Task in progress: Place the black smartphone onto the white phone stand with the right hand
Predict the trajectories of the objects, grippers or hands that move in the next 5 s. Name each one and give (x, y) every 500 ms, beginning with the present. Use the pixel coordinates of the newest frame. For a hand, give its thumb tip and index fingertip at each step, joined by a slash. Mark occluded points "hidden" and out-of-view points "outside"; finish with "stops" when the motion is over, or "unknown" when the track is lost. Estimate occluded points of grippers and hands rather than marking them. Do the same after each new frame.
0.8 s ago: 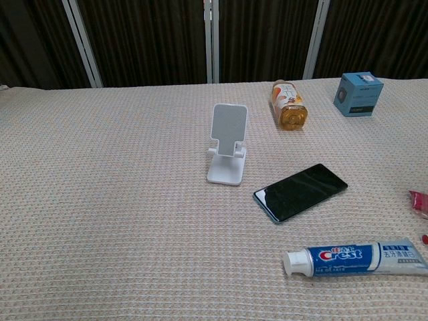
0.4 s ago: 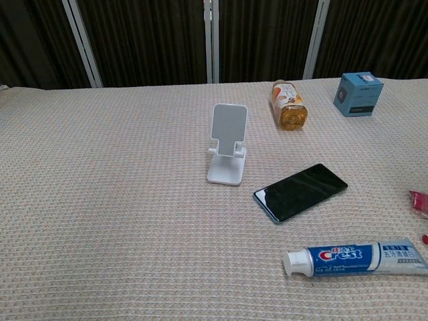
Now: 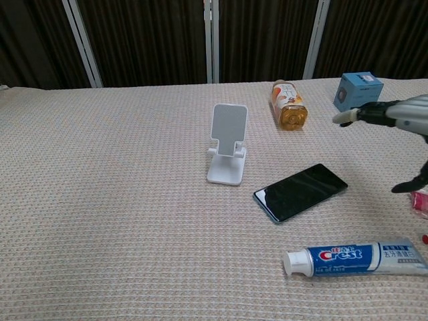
black smartphone: (300, 193) (300, 193) (300, 193) (302, 194) (303, 154) (270, 123) (242, 99) (240, 104) (238, 104) (234, 105) (228, 106)
right robot hand: (393, 191)/(334, 120) (335, 206)/(276, 155) (322, 209)/(263, 169) (319, 209)/(272, 180) (322, 169)/(288, 148) (286, 131)/(246, 118) (257, 105)/(212, 100) (258, 111)/(211, 114) (257, 111)/(210, 114) (253, 111)/(205, 114) (253, 112)/(204, 116)

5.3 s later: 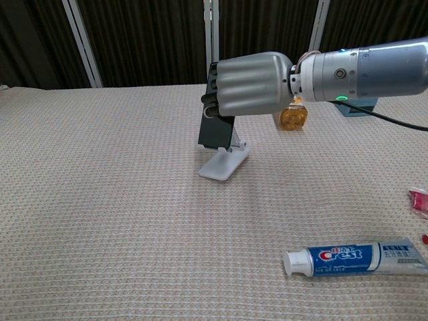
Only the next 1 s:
black smartphone: (221, 106) (234, 110) (235, 110)
right robot hand: (254, 110)/(207, 114) (281, 93)/(229, 91) outside

